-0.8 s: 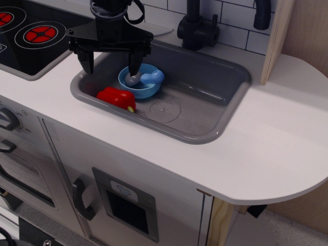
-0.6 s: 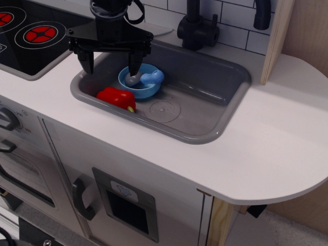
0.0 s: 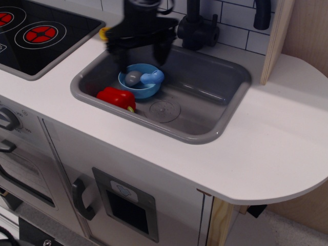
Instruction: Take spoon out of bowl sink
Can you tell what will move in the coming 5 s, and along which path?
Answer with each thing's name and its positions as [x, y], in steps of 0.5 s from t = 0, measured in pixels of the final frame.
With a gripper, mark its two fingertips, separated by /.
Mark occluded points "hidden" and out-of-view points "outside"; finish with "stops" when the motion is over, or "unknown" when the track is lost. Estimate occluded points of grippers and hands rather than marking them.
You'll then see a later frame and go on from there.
grey spoon with blue handle: [145, 78] [145, 78] [145, 78] [145, 78] [144, 79] [144, 80] [145, 75] [148, 63] [167, 75] [174, 92] [180, 113]
black robot gripper: [124, 71]/[161, 64] [141, 72]/[166, 58] [149, 80]/[169, 62] [150, 86]/[165, 66] [151, 89]/[163, 73] [154, 92]/[163, 79] [157, 88]/[163, 78] [160, 75]/[166, 65] [180, 88]/[185, 78] [186, 106]/[191, 96] [189, 127]/[194, 117]

